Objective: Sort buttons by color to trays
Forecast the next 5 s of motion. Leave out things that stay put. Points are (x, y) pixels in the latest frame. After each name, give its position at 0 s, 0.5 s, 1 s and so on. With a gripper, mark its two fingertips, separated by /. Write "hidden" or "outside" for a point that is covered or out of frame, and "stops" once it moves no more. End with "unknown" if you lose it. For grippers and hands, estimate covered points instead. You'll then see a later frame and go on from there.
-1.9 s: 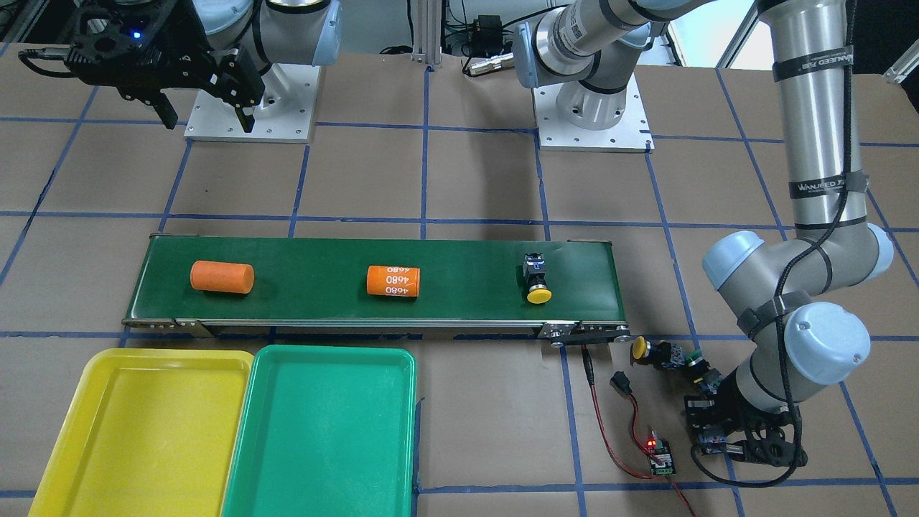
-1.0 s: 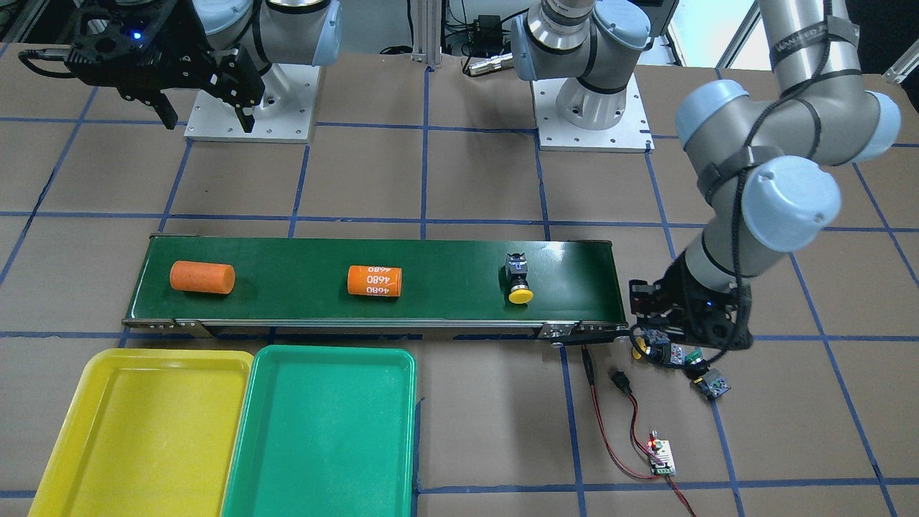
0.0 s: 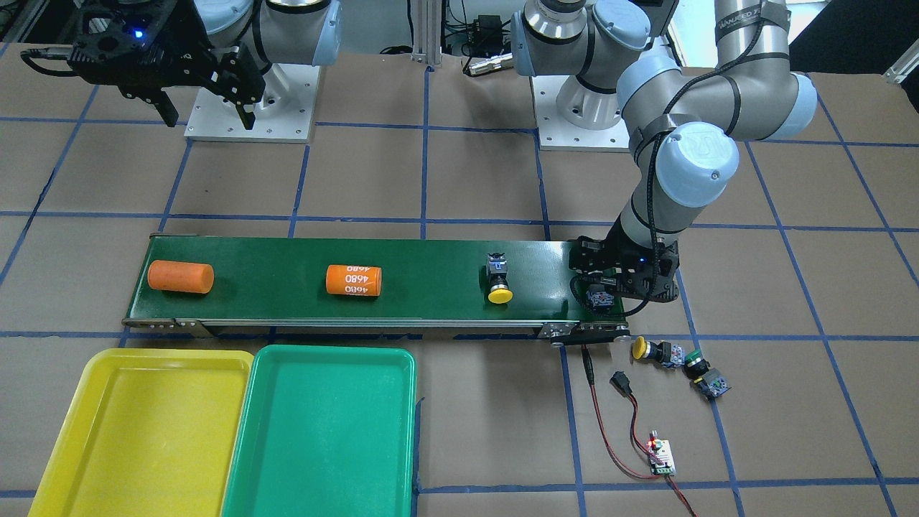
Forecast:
plain orange cylinder: (181, 277) (170, 276) (159, 276) (148, 276) (138, 274) (121, 277) (118, 268) (116, 260) (103, 259) (92, 258) (87, 258)
orange cylinder marked 4680: (353, 280) (343, 280) (333, 280) (323, 280) (312, 280) (303, 280) (293, 280) (283, 279) (274, 272) (264, 270) (254, 271)
yellow push button: (498, 279) (488, 279) (478, 279) (468, 279) (458, 279) (449, 279) (439, 279) (429, 279) (419, 279) (410, 279) (400, 279)
green push button: (597, 290) (586, 289) (576, 289) (567, 289) (557, 289) (548, 289) (539, 288) (530, 287) (520, 287) (510, 287) (500, 287)
green push button: (707, 376) (707, 376) (707, 376) (707, 376) (707, 376) (707, 376) (696, 351) (678, 323) (630, 292) (602, 277) (594, 279)
robot's left gripper: (629, 284)/(584, 277) (695, 300)/(637, 298) (759, 339)/(704, 344) (754, 366)/(701, 372) (742, 372)/(693, 380) (721, 376)/(687, 384) (726, 375)/(702, 380) (678, 320)/(650, 320) (620, 275)/(595, 272) (612, 277)/(587, 273) (615, 284)/(581, 278)

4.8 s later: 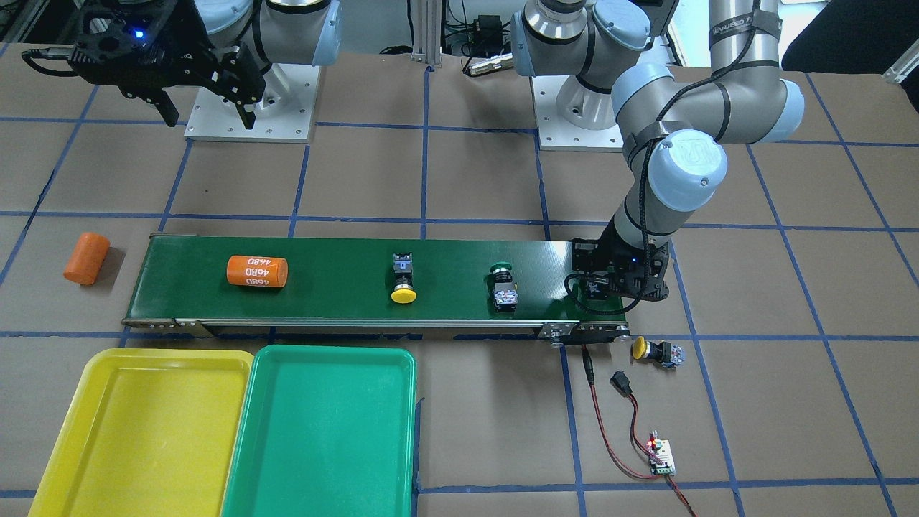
orange cylinder marked 4680: (257, 271) (248, 271) (239, 270) (230, 270) (220, 270) (210, 270) (201, 270) (190, 270) (179, 269) (168, 269) (157, 269)
yellow push button: (404, 279) (393, 279) (384, 278) (375, 277) (366, 277) (357, 277) (347, 277) (337, 277) (327, 277) (317, 277) (307, 277)
green push button: (503, 287) (493, 286) (484, 286) (476, 286) (467, 286) (458, 286) (449, 286) (439, 286) (429, 286) (419, 286) (409, 286)
green push button: (597, 280) (587, 278) (578, 276) (570, 276) (561, 276) (553, 276) (543, 276) (534, 276) (524, 276) (514, 276) (504, 276)
yellow push button: (658, 352) (658, 352) (658, 352) (658, 352) (658, 352) (658, 352) (658, 352) (665, 352) (670, 336) (674, 317) (649, 307)
robot's left gripper: (613, 282)/(584, 277) (621, 283)/(571, 275) (673, 297)/(617, 293) (716, 314)/(671, 329) (704, 326)/(668, 351) (688, 338)/(655, 365) (680, 340)/(649, 367) (679, 353)/(660, 364) (726, 371)/(700, 375) (701, 343)/(672, 338) (646, 317)/(619, 306)

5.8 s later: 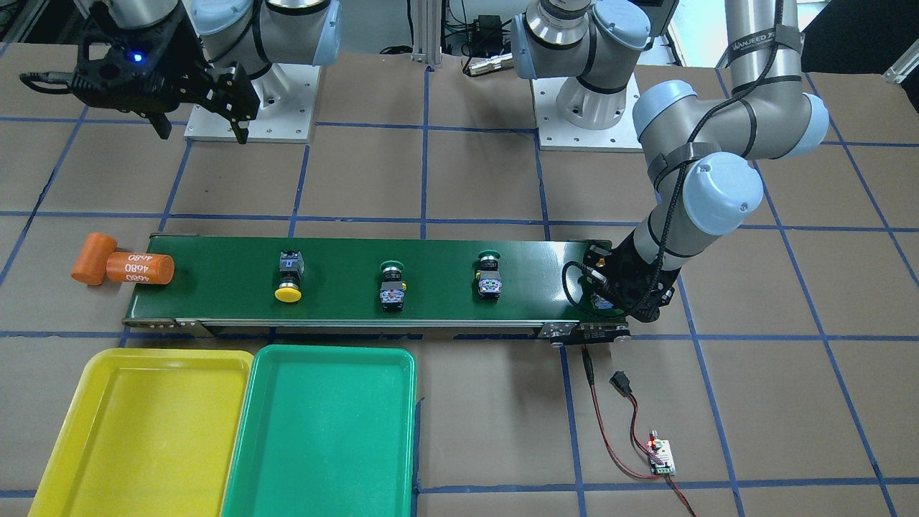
plain orange cylinder: (93, 258) (93, 258) (66, 243) (38, 228) (35, 227) (33, 225) hidden hidden hidden (39, 228) (39, 228)
orange cylinder marked 4680: (139, 269) (123, 277) (103, 290) (85, 301) stops
yellow push button: (290, 277) (280, 277) (269, 277) (257, 279) (239, 294) (209, 318) (113, 395) (109, 413) (104, 430) (102, 439) (102, 439)
green push button: (392, 286) (382, 286) (371, 286) (360, 286) (350, 285) (340, 284) (330, 284) (320, 284) (310, 284) (300, 284) (290, 284)
green push button: (488, 276) (478, 276) (468, 276) (458, 276) (449, 275) (439, 274) (429, 274) (420, 274) (410, 274) (401, 274) (392, 274)
yellow push button: (600, 292) (590, 289) (579, 288) (569, 287) (559, 287) (550, 287) (540, 287) (530, 287) (520, 287) (510, 287) (501, 287)
robot's left gripper: (614, 303)/(590, 288) (623, 307)/(578, 279) (657, 276)/(600, 257) (689, 197)/(624, 189) (678, 151)/(614, 148) (672, 153)/(609, 152) (657, 159)/(595, 156) (656, 169)/(593, 166) stops
robot's right gripper: (243, 140)/(172, 136) (262, 212)/(198, 209) (273, 252)/(214, 250) (286, 265)/(234, 264) (269, 270)/(250, 269) (231, 307)/(210, 306) (137, 384)/(114, 383) (110, 429)/(88, 429) (112, 425)/(69, 423) (128, 370)/(65, 367) (222, 302)/(164, 299)

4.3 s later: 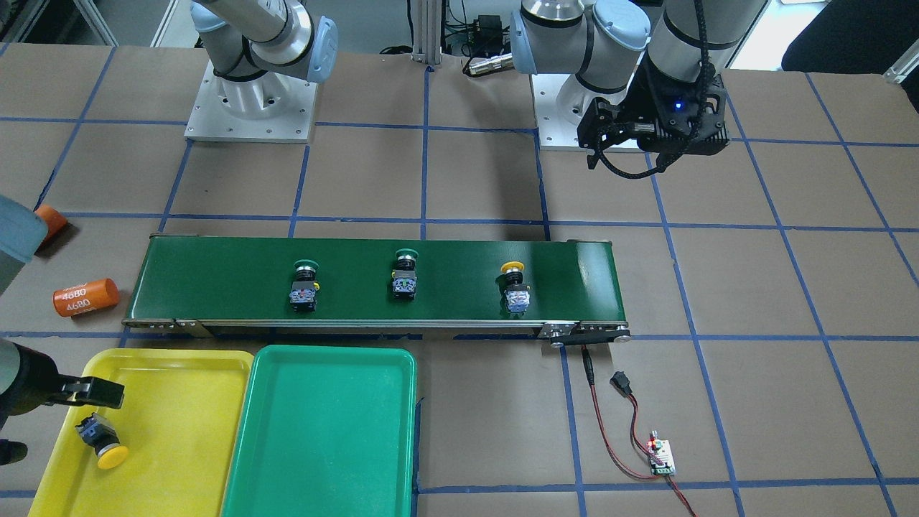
green push button: (304, 284) (294, 284) (285, 284) (275, 284) (268, 311) (263, 356) (258, 401) (259, 426) (268, 426) (276, 425) (277, 425)
green push button: (405, 274) (396, 274) (386, 274) (377, 274) (368, 274) (358, 274) (349, 274) (339, 274) (329, 274) (320, 274) (312, 275)
yellow push button: (514, 287) (505, 287) (496, 287) (487, 287) (478, 287) (469, 287) (459, 287) (450, 287) (441, 286) (432, 286) (423, 286)
robot's right gripper: (119, 403)/(57, 401) (170, 321)/(110, 318) (270, 291)/(215, 288) (294, 285)/(241, 283) (284, 289)/(253, 288) (271, 322)/(246, 321) (267, 405)/(241, 405) (273, 420)/(244, 419) (275, 365)/(212, 363) (283, 273)/(224, 271) (305, 262)/(253, 258)

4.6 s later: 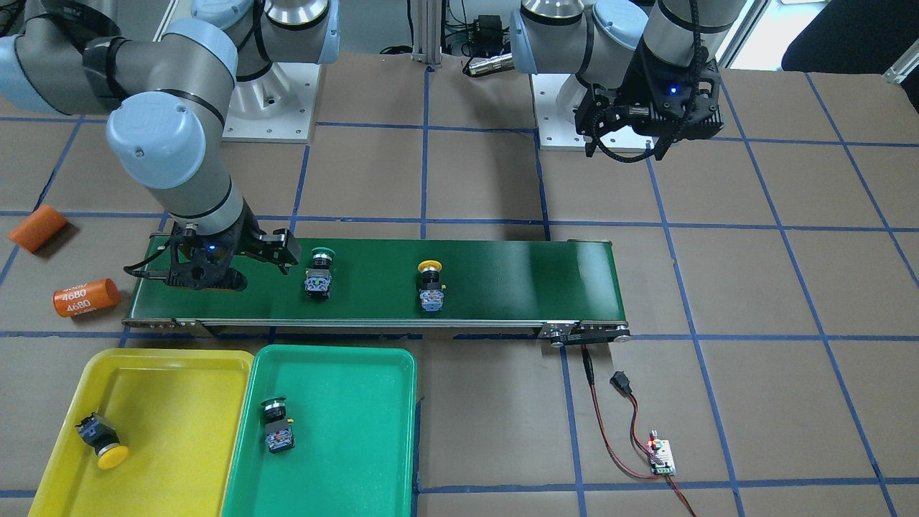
green push button: (319, 274) (311, 275) (302, 275) (294, 276) (302, 318) (313, 367) (323, 415) stops
yellow push button: (431, 286) (422, 286) (412, 286) (403, 286) (394, 286) (384, 286) (375, 286) (365, 286) (355, 286) (344, 286) (334, 286)
robot's right gripper: (285, 270)/(228, 267) (309, 263)/(257, 259) (322, 273)/(274, 269) (311, 281)/(286, 280) (302, 312)/(277, 310) (305, 400)/(278, 400) (309, 396)/(258, 394) (257, 317)/(190, 316) (246, 254)/(184, 252) (257, 263)/(198, 261) (265, 270)/(210, 269)

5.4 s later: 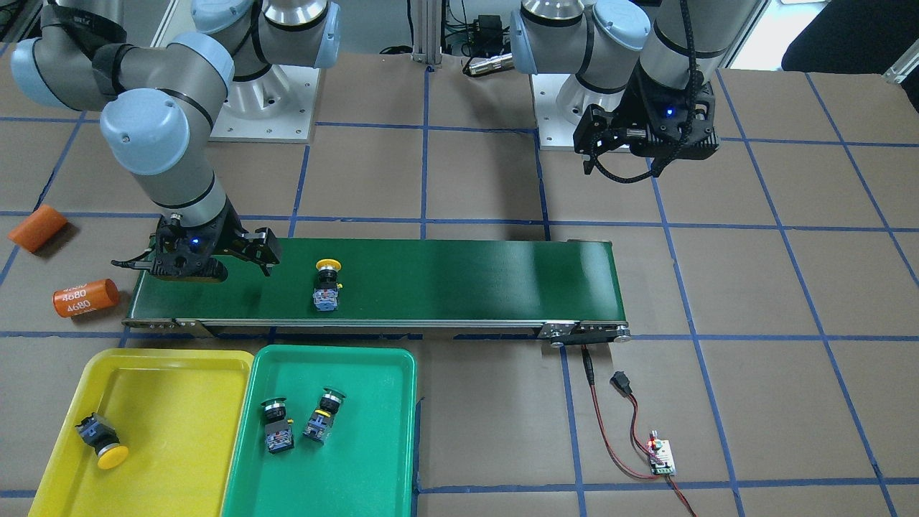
yellow push button: (326, 286) (316, 285) (300, 291) (270, 313) (240, 335) (212, 360) (200, 402) (187, 445) (175, 487) stops
robot's right gripper: (269, 270)/(214, 269) (306, 265)/(253, 262) (324, 273)/(273, 271) (321, 280)/(278, 278) (292, 291)/(273, 290) (223, 358)/(201, 357) (188, 431)/(164, 436) (174, 464)/(151, 478) (181, 418)/(120, 456) (194, 298)/(119, 332) (247, 211)/(171, 224)

